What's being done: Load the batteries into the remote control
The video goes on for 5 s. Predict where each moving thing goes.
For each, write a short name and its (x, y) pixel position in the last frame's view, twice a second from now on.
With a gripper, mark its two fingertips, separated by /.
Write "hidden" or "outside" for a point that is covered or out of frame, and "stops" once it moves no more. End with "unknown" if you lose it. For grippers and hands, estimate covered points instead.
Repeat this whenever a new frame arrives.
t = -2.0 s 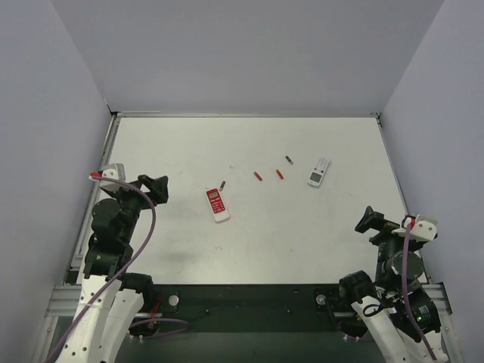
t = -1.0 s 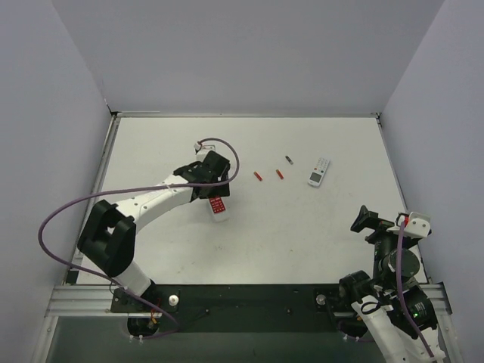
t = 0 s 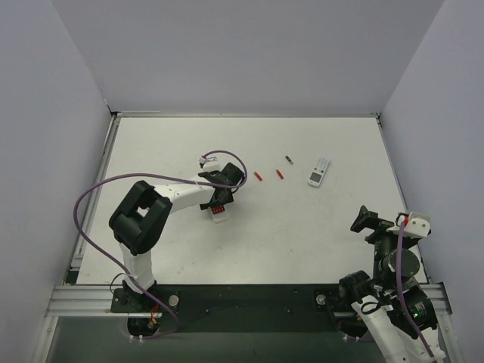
red and white remote control: (218, 205) (212, 211) (214, 207) (222, 201) (229, 199) (230, 198) (233, 199) (233, 200) (233, 200) (231, 202) (229, 203)
robot's left gripper: (205, 204)/(221, 199) (202, 209)/(217, 204) (202, 211)/(215, 206) (219, 194)/(228, 194) (228, 190)/(232, 193) (229, 190)/(231, 194) (220, 190)/(225, 196) (214, 196)/(229, 195) (225, 199)/(236, 196) (231, 194)/(233, 193) (222, 194)/(224, 193)
robot's right gripper: (363, 206)/(398, 215) (359, 206)/(394, 214) (310, 206)/(338, 203) (253, 215)/(268, 209) (227, 217)/(237, 210) (225, 219)/(227, 213) (231, 220)/(236, 210) (237, 224)/(248, 213) (237, 219)/(250, 208) (235, 221)/(248, 210) (235, 222)/(253, 206)

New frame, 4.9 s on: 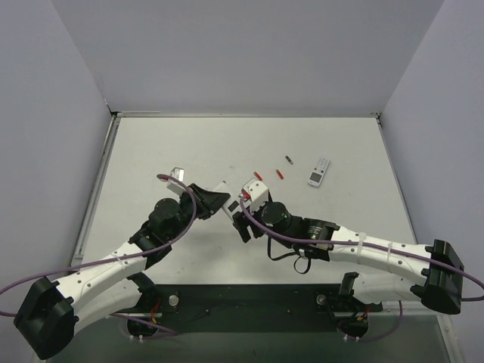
red and white remote control: (230, 202) (226, 207) (224, 209) (225, 209) (223, 208) (219, 206) (217, 204) (216, 202) (219, 203) stops
white battery cover: (239, 215) (235, 220) (233, 222) (234, 222) (232, 221) (229, 218) (228, 216) (227, 214) (228, 217) stops
robot's left gripper: (225, 195)/(228, 194) (217, 198)/(218, 197) (221, 197)/(223, 196) (222, 200)/(224, 198) (219, 201)/(221, 198) (214, 198)/(215, 195) (209, 190)/(210, 187) (209, 192)/(210, 189) (215, 195)/(216, 192) stops
robot's right gripper: (234, 223)/(251, 208) (236, 227)/(255, 205) (234, 243)/(239, 216) (231, 233)/(234, 212) (229, 229)/(231, 216) (229, 227)/(230, 217) (229, 233)/(230, 225) (231, 234)/(236, 210) (227, 230)/(230, 208) (225, 226)/(226, 213) (226, 221)/(227, 211)

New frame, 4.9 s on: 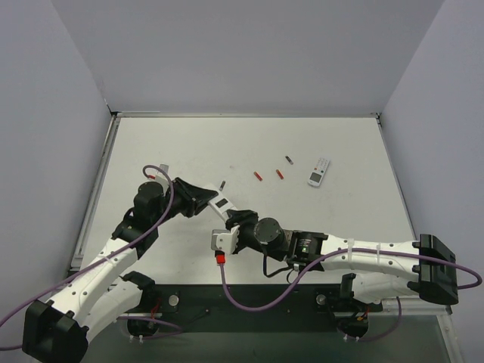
red and white remote control: (222, 204) (223, 206) (224, 206) (225, 206) (225, 206) (225, 206) (224, 206) (222, 213) (207, 212) (182, 203) (177, 203)
robot's left gripper: (215, 195)/(216, 192) (215, 194)/(216, 191) (218, 198)/(218, 195) (219, 197)/(220, 194) (220, 198)/(220, 195) (220, 199)/(221, 196) (218, 198)/(219, 195) (217, 209)/(218, 206) (202, 202)/(204, 201) (174, 194)/(177, 193) (170, 194)/(174, 194)
robot's right gripper: (226, 221)/(226, 212) (226, 219)/(227, 211) (228, 222)/(229, 214) (228, 224)/(229, 213) (228, 227)/(230, 215) (231, 227)/(231, 218) (231, 225)/(232, 219) (234, 222)/(234, 219) (253, 217)/(253, 215) (256, 224)/(257, 221) (243, 243)/(254, 222)

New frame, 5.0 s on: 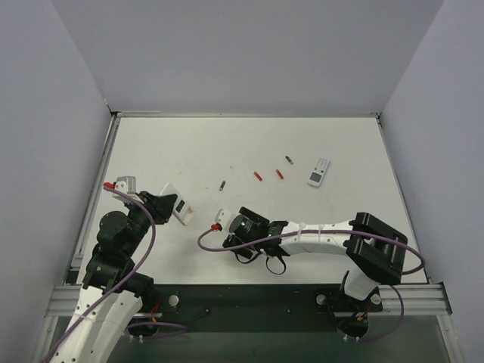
red and white remote control: (177, 203) (188, 202) (190, 194) (191, 197) (192, 199) (193, 200) (196, 202) (208, 210) (218, 213) (226, 218) (229, 220)
robot's left gripper: (171, 194)/(174, 194) (182, 192)/(186, 192) (186, 180)/(189, 180) (189, 185)/(192, 186) (190, 188)/(193, 188) (190, 188)/(193, 188) (193, 190)/(196, 191) (205, 200)/(207, 200) (219, 203)/(221, 203) (226, 209)/(228, 209) (228, 212)/(230, 211)
robot's right gripper: (243, 244)/(254, 222) (256, 196)/(282, 186) (273, 183)/(290, 181) (276, 177)/(285, 176) (278, 177)/(285, 175) (282, 177)/(285, 177) (281, 183)/(283, 182) (259, 194)/(262, 192) (248, 219)/(249, 216) (248, 230)/(248, 227) (247, 237)/(247, 233)

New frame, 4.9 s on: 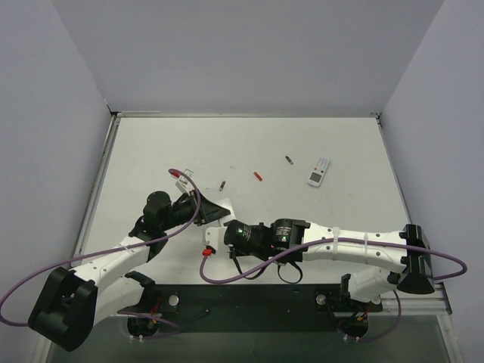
red and white remote control: (229, 220) (232, 221) (235, 222) (237, 224) (237, 227) (237, 228) (237, 230) (237, 229) (235, 229) (230, 229) (226, 223)
robot's left gripper: (228, 211)/(229, 211) (231, 212)/(232, 211) (234, 213)/(235, 212) (237, 215)/(238, 215) (237, 219)/(238, 218) (238, 220)/(238, 219) (238, 222)/(238, 220) (237, 223)/(237, 221) (234, 220)/(234, 219) (229, 220)/(230, 218) (221, 213)/(221, 211)
robot's right gripper: (246, 236)/(246, 232) (247, 240)/(246, 236) (247, 241)/(246, 237) (248, 241)/(248, 238) (248, 243)/(247, 238) (247, 244)/(245, 235) (246, 247)/(244, 233) (244, 250)/(241, 231) (244, 252)/(241, 233) (242, 227)/(249, 212) (238, 225)/(246, 219)

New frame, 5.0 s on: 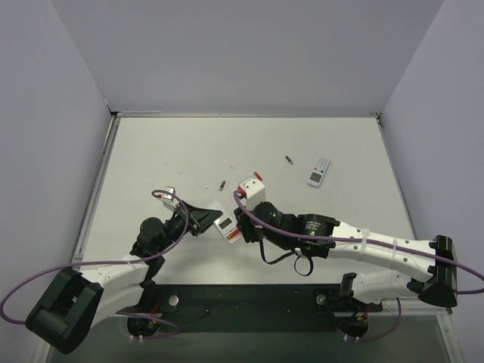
red and white remote control: (225, 222) (223, 222) (223, 221) (222, 221) (221, 221) (219, 220) stops
robot's left gripper: (221, 213)/(221, 211) (218, 212)/(218, 211) (218, 212)/(218, 210) (217, 211)/(217, 209) (217, 212)/(217, 210) (214, 211)/(214, 209) (212, 208)/(212, 207) stops
robot's right gripper: (238, 225)/(246, 219) (236, 223)/(241, 220) (235, 226)/(240, 223) (234, 227)/(238, 224) (235, 227)/(237, 225) (232, 226)/(234, 225) (224, 233)/(226, 231) (223, 234)/(228, 229) (239, 219)/(245, 215) (232, 224)/(236, 221) (232, 223)/(235, 221)

